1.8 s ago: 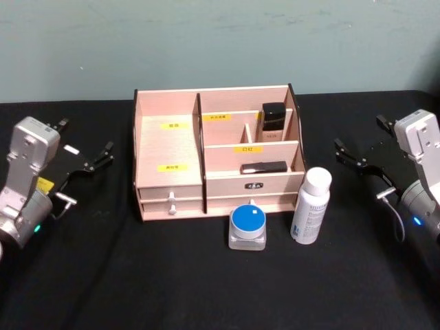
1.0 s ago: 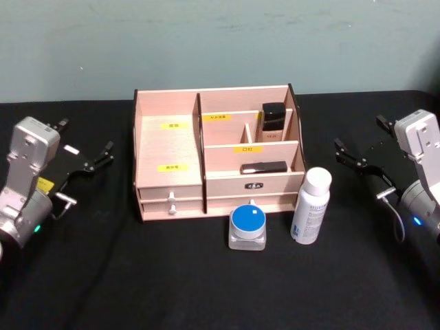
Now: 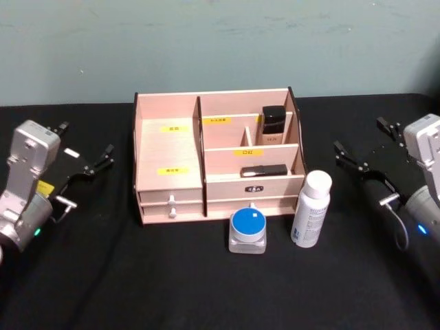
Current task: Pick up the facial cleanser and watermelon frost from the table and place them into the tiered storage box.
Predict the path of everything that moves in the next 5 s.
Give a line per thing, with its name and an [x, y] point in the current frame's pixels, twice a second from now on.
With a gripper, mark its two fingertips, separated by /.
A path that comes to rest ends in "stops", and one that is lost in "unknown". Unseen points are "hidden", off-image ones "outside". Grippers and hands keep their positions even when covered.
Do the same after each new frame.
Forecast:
white bottle: [311, 206] [311, 206] [311, 206] [311, 206] [311, 206] [311, 206] [311, 206] [311, 206] [313, 204] [314, 191] [287, 147]
robot's right gripper: [339, 143]/[380, 120] [352, 150]/[398, 122] [328, 189]/[372, 158] [316, 217]/[354, 189] [306, 221]/[341, 195] [294, 207]/[328, 182] [286, 205]/[319, 180] [290, 201]/[315, 182] [292, 199]/[313, 184] [294, 183]/[315, 167] [265, 139]/[287, 121]

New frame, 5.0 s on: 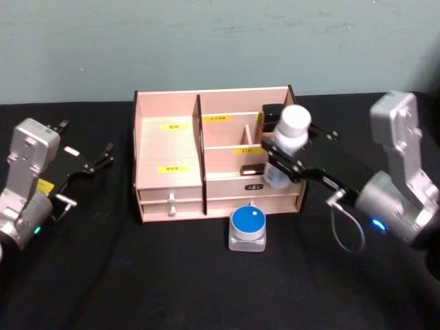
white bottle: [287, 147] [251, 107] [230, 96] [231, 99] [229, 108] [225, 119] [223, 123] stops
robot's right gripper: [265, 139]/[287, 121] [229, 98]/[250, 80] [210, 87]/[230, 71] [210, 89]/[230, 73] [209, 100]/[228, 85] [206, 116]/[224, 101] [204, 117]/[228, 97] [209, 116]/[240, 88] [233, 159]/[266, 129] [234, 226]/[270, 198] [239, 239]/[275, 214]

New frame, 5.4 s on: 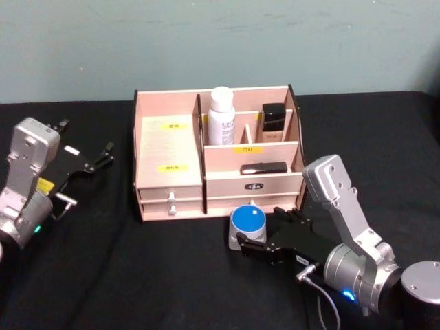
clear jar with blue lid: [247, 228] [247, 228] [247, 228] [247, 228] [246, 229] [243, 228] [226, 212] [190, 180] [173, 160] [170, 153] [170, 151]
robot's right gripper: [242, 238]/[277, 213] [238, 237]/[273, 213] [233, 237]/[267, 211] [232, 238]/[265, 211] [236, 233]/[260, 214] [236, 233]/[260, 215] [221, 221]/[246, 201] [180, 184]/[205, 162] [162, 163]/[187, 142] [163, 154]/[187, 134] [162, 154]/[186, 135]

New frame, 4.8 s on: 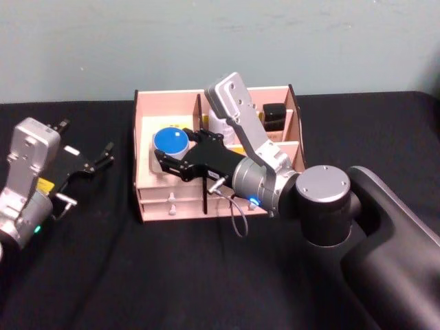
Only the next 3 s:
robot's right gripper: [162, 154]/[186, 135] [158, 157]/[190, 132] [163, 142]/[198, 112] [232, 99]/[276, 70] [316, 85]/[364, 65] [334, 109]/[379, 95] [331, 116]/[374, 102]

